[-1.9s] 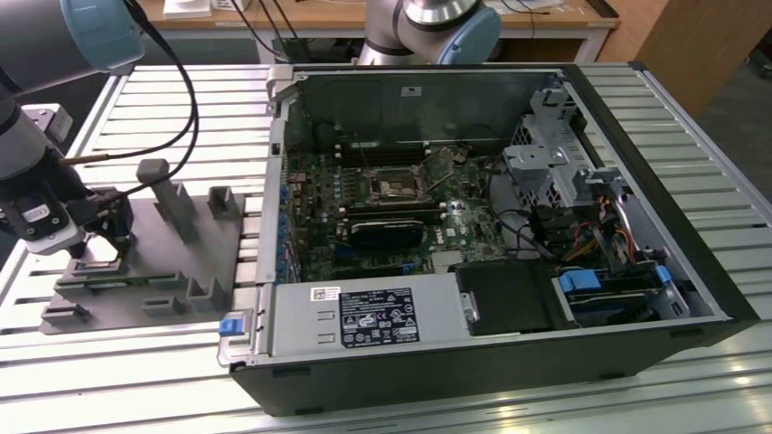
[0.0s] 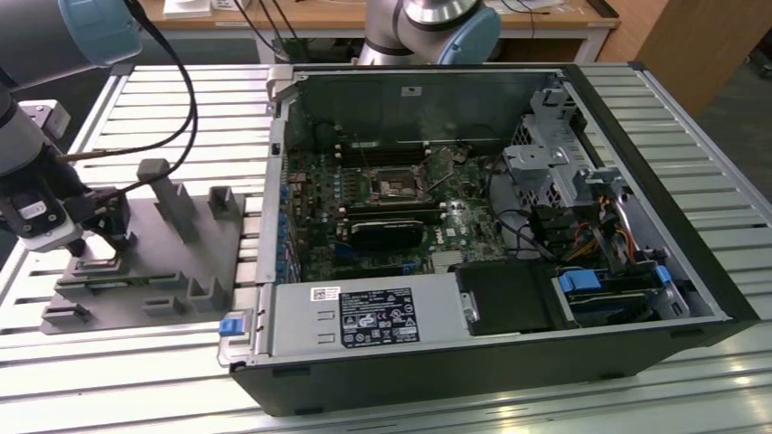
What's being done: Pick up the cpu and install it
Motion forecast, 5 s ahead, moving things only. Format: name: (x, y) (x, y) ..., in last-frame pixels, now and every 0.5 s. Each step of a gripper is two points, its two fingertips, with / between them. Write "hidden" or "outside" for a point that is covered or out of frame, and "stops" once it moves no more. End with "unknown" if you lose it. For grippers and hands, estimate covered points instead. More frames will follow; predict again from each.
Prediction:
silver square CPU: (98, 252) (96, 249) (93, 247) (91, 244) (89, 241) (88, 240) (86, 238) (85, 237) stops
gripper: (123, 253)/(87, 257) (120, 250)/(84, 253) (119, 248)/(83, 252) (116, 246)/(80, 250) (115, 245)/(79, 248) (114, 243)/(77, 247) (112, 241)/(75, 245) stops

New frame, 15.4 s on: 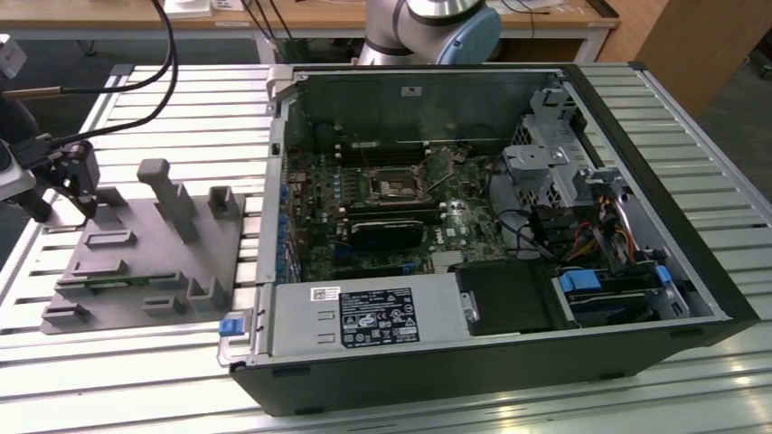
silver square CPU: (63, 215) (62, 214) (61, 213) (60, 211) (56, 207) (52, 202) (47, 197) (42, 191) (35, 184) (29, 178) (22, 171)
gripper: (93, 220)/(53, 223) (92, 218)/(52, 221) (92, 218)/(51, 221) (90, 216)/(49, 219) (87, 212)/(46, 215) (83, 207)/(41, 211) (79, 203)/(37, 206) (75, 197)/(32, 200) (70, 191)/(26, 194) (65, 185)/(20, 188) (58, 177)/(12, 180)

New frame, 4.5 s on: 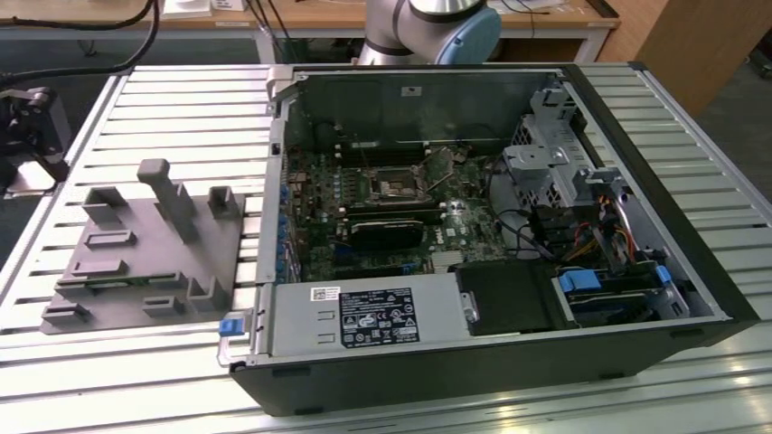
silver square CPU: (29, 178) (22, 171) (15, 163) (9, 153) (3, 144) (5, 139) (14, 138) (26, 137) (42, 136) (54, 136) (67, 136)
gripper: (65, 185)/(20, 188) (58, 177)/(12, 180) (52, 170)/(5, 173) (45, 161)/outside (36, 152)/outside (34, 147)/outside (46, 146)/outside (60, 145)/(10, 148) (75, 145)/(26, 148) (90, 144)/(42, 147) (100, 144)/(52, 147)

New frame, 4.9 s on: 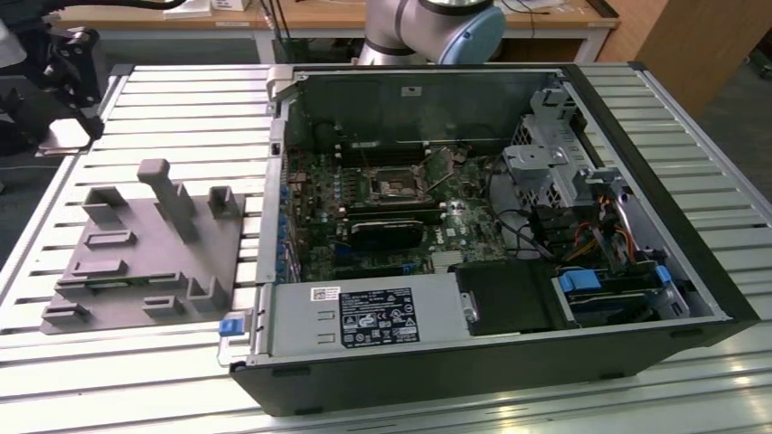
silver square CPU: (64, 136) (78, 135) (91, 135) (105, 134) (117, 133) (129, 133) (141, 132) (153, 132) (166, 131) (180, 131) (193, 130)
gripper: (98, 144)/(50, 147) (111, 143)/(63, 146) (122, 143)/(74, 146) (135, 142)/(88, 145) (148, 142)/(101, 145) (161, 141)/(115, 144) (173, 141)/(127, 144) (184, 141)/(138, 143) (194, 140)/(149, 143) (205, 140)/(160, 142) (220, 139)/(176, 142)

